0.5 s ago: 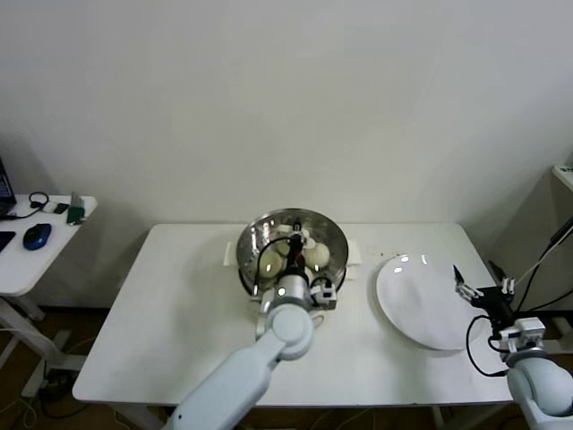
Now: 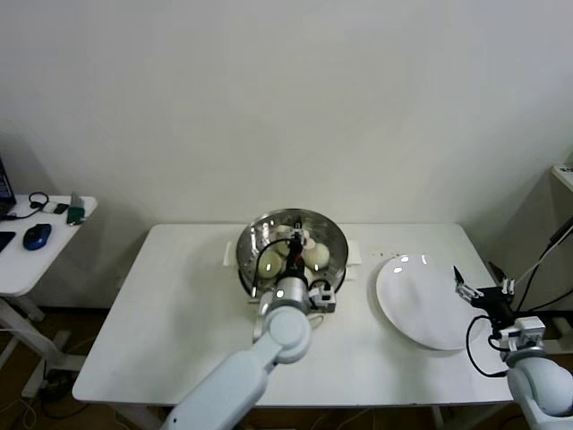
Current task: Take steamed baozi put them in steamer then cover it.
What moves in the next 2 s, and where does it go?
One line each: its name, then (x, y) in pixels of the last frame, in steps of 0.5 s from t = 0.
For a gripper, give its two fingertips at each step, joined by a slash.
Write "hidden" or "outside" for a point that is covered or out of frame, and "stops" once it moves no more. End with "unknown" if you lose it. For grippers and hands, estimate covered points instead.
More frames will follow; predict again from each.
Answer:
robot's left gripper: (296, 221)/(296, 229) (291, 214)/(293, 237) (268, 217)/(274, 244) (197, 220)/(223, 243) (156, 264)/(194, 274)
robot's right gripper: (493, 266)/(457, 269) (493, 271)/(457, 273) (491, 272)/(455, 274) (488, 274)/(451, 276) (480, 279)/(444, 281)

